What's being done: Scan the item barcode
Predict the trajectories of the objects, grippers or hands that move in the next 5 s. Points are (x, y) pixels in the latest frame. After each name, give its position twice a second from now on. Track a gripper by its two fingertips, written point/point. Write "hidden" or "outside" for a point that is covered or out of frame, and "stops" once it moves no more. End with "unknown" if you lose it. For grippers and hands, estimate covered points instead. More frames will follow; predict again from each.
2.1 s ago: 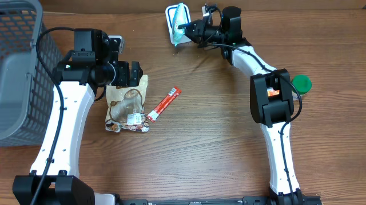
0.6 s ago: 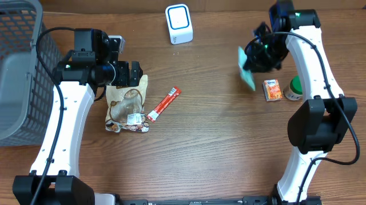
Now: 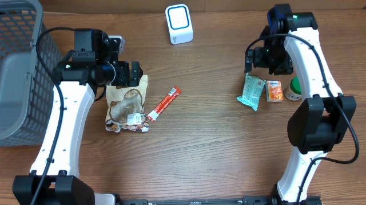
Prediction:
robot's right gripper: (246, 70)/(274, 72) (245, 59)/(272, 60) (245, 59)/(272, 60) (245, 59)/(272, 60) (245, 59)/(272, 60) (241, 47)/(267, 49) (226, 64)/(248, 71) (199, 74)/(216, 77) (169, 89)/(169, 89) (163, 93)/(163, 93) (170, 107)/(170, 107)

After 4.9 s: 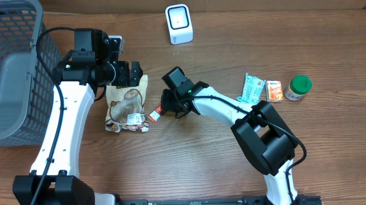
red stick sachet: (165, 105) (185, 108) (186, 108) (188, 108) (190, 109) (192, 109) (192, 109) stops
robot's right gripper: (167, 106)/(167, 106) (188, 108)/(190, 108) (187, 102)/(196, 102) (184, 118)/(193, 119) (191, 121)/(199, 122) (193, 121)/(201, 122) (191, 116)/(201, 117) (194, 119)/(200, 120) (189, 114)/(198, 114) (188, 120)/(197, 119) (189, 122)/(198, 121)

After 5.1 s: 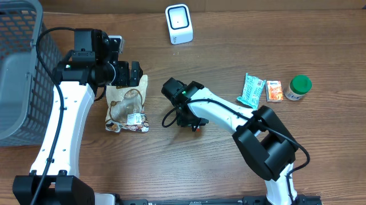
red stick sachet: (194, 110) (194, 109) hidden hidden (188, 100) (179, 69) (172, 31) (171, 22) (171, 25) (172, 28) (174, 29)
robot's right gripper: (189, 123)/(198, 122) (193, 121)/(197, 121) (195, 121)/(195, 121) (195, 121)/(195, 121) (193, 119)/(193, 119) (186, 88)/(186, 88) (174, 38)/(174, 38) (172, 33)/(172, 33) (172, 40)/(172, 40) (173, 39)/(173, 39) (178, 41)/(178, 41)

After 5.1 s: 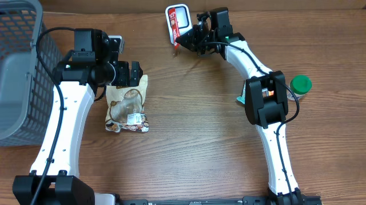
red stick sachet: (174, 30) (174, 30) (178, 31) (206, 40) (243, 68) (263, 97) (266, 105) (266, 103) stops
robot's left gripper: (110, 72)/(138, 73) (110, 72)/(138, 73) (110, 72)/(138, 73) (110, 72)/(138, 73) (110, 72)/(138, 73) (110, 72)/(138, 73) (110, 72)/(138, 73) (110, 72)/(138, 73) (110, 71)/(138, 72) (110, 76)/(138, 76) (116, 78)/(117, 78)
robot's right gripper: (177, 41)/(177, 41) (178, 42)/(178, 42) (182, 43)/(182, 43) (205, 46)/(205, 46) (249, 80)/(249, 80) (252, 93)/(275, 92) (215, 95)/(236, 98) (172, 110)/(194, 112) (167, 110)/(190, 113) (169, 107)/(192, 110) (169, 107)/(192, 110)

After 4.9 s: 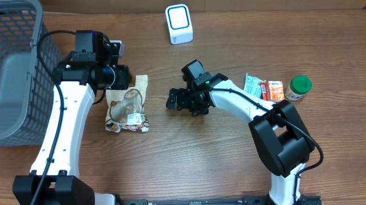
beige snack pouch: (127, 104) (127, 104) (133, 104) (139, 105) (151, 108) (165, 114) (166, 117) (166, 117) (166, 117) (166, 117) (169, 118)
robot's left gripper: (117, 78)/(126, 78) (104, 86)/(104, 86) (107, 95)/(107, 95) (123, 103)/(123, 103) (147, 107)/(147, 107) (162, 113)/(164, 114) (149, 119)/(153, 119) (147, 136)/(151, 136) (146, 138)/(153, 137) (147, 136)/(153, 135) (143, 133)/(150, 132)
robot's right gripper: (169, 107)/(192, 110) (169, 107)/(192, 110) (169, 107)/(192, 110) (169, 107)/(192, 110) (170, 107)/(193, 110) (183, 105)/(207, 103) (176, 98)/(198, 90) (171, 104)/(192, 94) (173, 113)/(193, 104) (169, 111)/(189, 103) (172, 122)/(190, 118)

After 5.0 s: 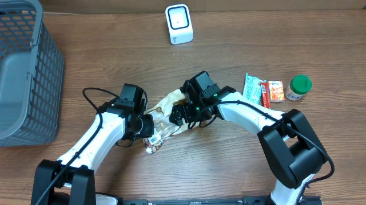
beige snack pouch: (169, 118) (168, 118) (170, 117) (169, 117) (169, 117) (166, 117) (156, 120) (152, 121) stops
robot's left gripper: (143, 133)/(150, 132) (140, 128)/(148, 127) (139, 128)/(148, 126) (139, 127)/(147, 126) (139, 128)/(147, 127) (139, 128)/(147, 127) (136, 129)/(144, 128) (135, 129)/(143, 127) (135, 128)/(143, 127) (135, 128)/(144, 127) (129, 126)/(141, 124)
robot's right gripper: (172, 122)/(190, 118) (170, 123)/(189, 120) (172, 113)/(194, 109) (169, 118)/(191, 113) (170, 119)/(193, 114) (165, 121)/(184, 118) (159, 125)/(168, 125) (153, 127)/(163, 127) (153, 120)/(167, 121) (157, 120)/(164, 121) (159, 122)/(164, 122)

